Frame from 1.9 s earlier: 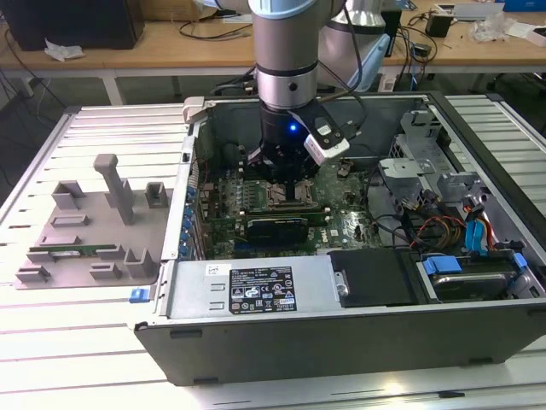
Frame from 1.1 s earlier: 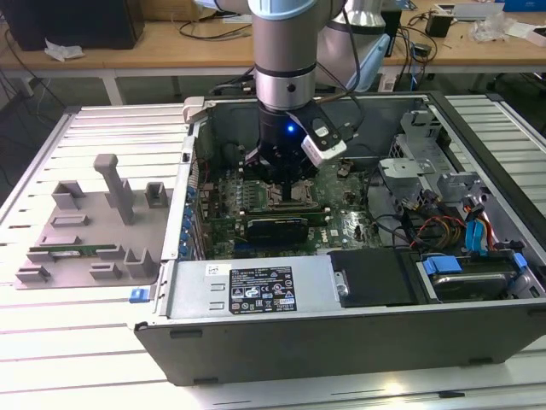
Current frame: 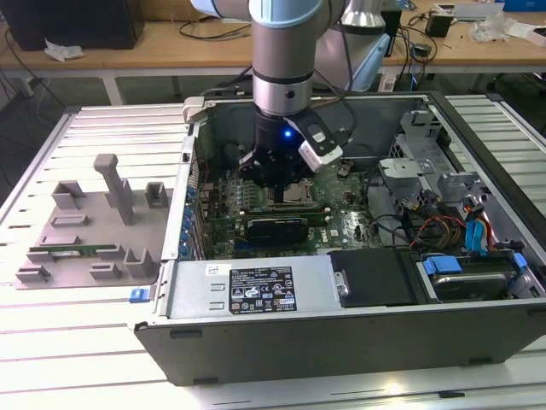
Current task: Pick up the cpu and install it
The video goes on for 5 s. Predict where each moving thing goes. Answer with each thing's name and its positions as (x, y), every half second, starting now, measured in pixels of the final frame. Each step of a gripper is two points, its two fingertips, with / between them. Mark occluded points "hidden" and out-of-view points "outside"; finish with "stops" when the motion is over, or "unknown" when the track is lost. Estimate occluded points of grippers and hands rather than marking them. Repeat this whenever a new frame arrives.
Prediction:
gripper: (278, 202)/(277, 202) (276, 203)/(275, 203) (276, 204)/(275, 204) (276, 206)/(275, 206) (274, 206)/(274, 206) (273, 207)/(273, 207) (272, 206)/(271, 206) (272, 207)/(271, 207) stops

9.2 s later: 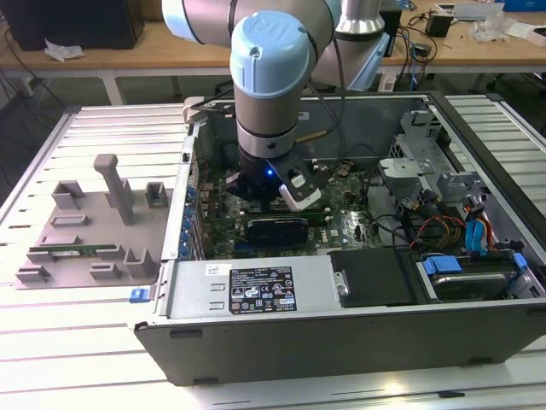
gripper: (266, 208)/(265, 208) (265, 206)/(264, 206) (265, 206)/(264, 206) (265, 204)/(265, 204) (266, 205)/(265, 205) (268, 203)/(268, 203) (269, 198)/(269, 198) (280, 196)/(279, 196) (288, 192)/(287, 192) (289, 188)/(288, 188) (290, 187)/(290, 187)

